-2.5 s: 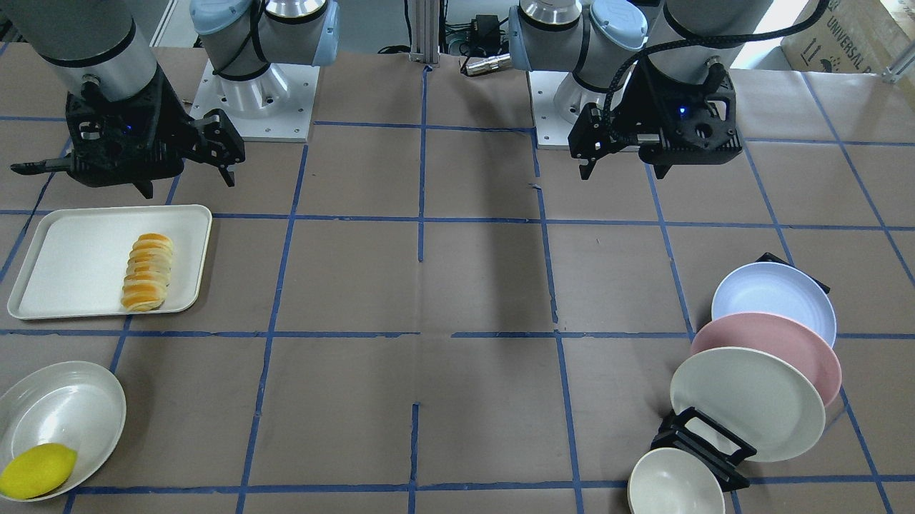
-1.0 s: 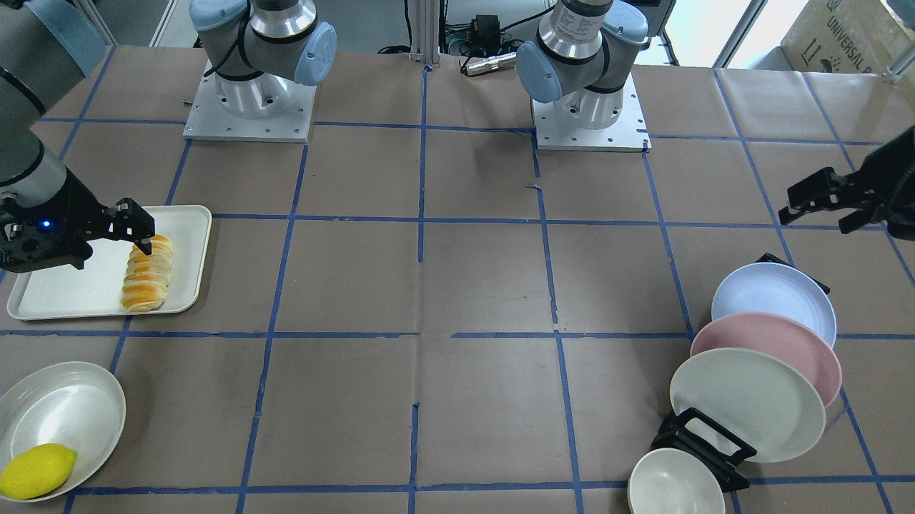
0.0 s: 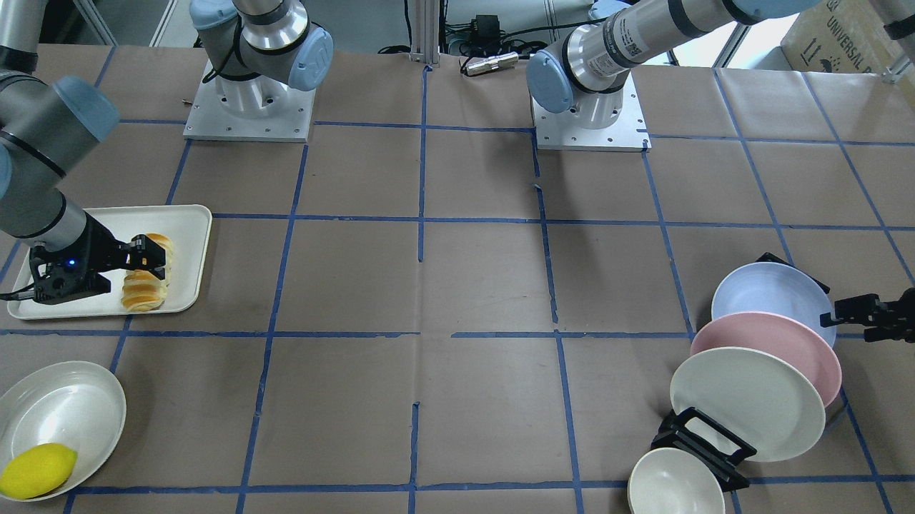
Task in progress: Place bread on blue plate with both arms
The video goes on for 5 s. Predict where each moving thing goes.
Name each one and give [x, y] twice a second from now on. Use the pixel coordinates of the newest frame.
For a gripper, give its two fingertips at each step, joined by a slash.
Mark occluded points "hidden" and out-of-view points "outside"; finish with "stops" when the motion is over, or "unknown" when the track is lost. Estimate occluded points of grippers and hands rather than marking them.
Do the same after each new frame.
bread loaf: [147, 273] [147, 273] [146, 268] [140, 252] [135, 236] [136, 207] [176, 188] [223, 176] [271, 193] [320, 241] [369, 289]
blue plate: [773, 310] [773, 310] [771, 303] [763, 277] [755, 252] [716, 224] [610, 250] [500, 290] [439, 315] [428, 325] [416, 336]
robot's left gripper: [863, 335]/[822, 321] [837, 337]/[808, 327] [820, 332]/[816, 330] [834, 315]/[832, 314] [846, 276]/[843, 275] [769, 230]/[766, 229] [645, 230]/[642, 229] [543, 294]/[540, 293] [480, 338]/[477, 337] [469, 349]/[461, 346] [560, 335]/[519, 321]
robot's right gripper: [164, 276]/[114, 287] [171, 272]/[122, 284] [165, 270]/[124, 281] [146, 275]/[139, 277] [131, 260]/[126, 261] [137, 207]/[132, 208] [174, 170]/[168, 171] [229, 172]/[222, 172] [266, 177]/[259, 178] [315, 224]/[309, 225] [372, 280]/[367, 281]

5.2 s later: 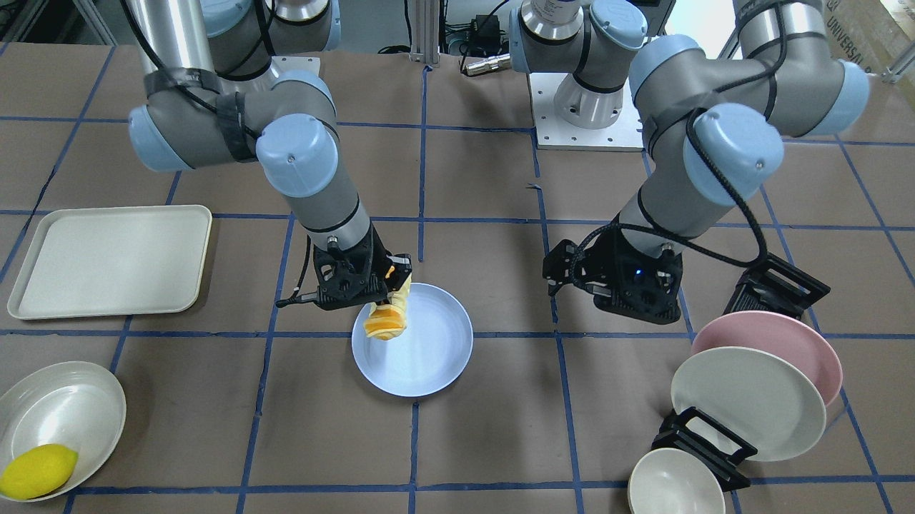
bread loaf: [389, 308] [398, 318] [408, 327] [417, 334] [427, 336] stops
robot's left gripper: [608, 306]/[550, 292] [656, 238]/[590, 228] [655, 197]/[586, 194] [653, 189]/[584, 186] [654, 185]/[585, 182] [656, 184]/[587, 181] [665, 184]/[594, 180] [666, 185]/[595, 180] [660, 186]/[590, 182] stops
robot's right gripper: [388, 301]/[384, 302] [417, 324]/[412, 325] [415, 325]/[410, 326] [430, 315]/[390, 321] [431, 320]/[375, 326] [369, 333]/[303, 344] [289, 287]/[219, 296] [270, 221]/[198, 228] [246, 213]/[168, 218] [246, 204]/[172, 207] [239, 187]/[162, 192]

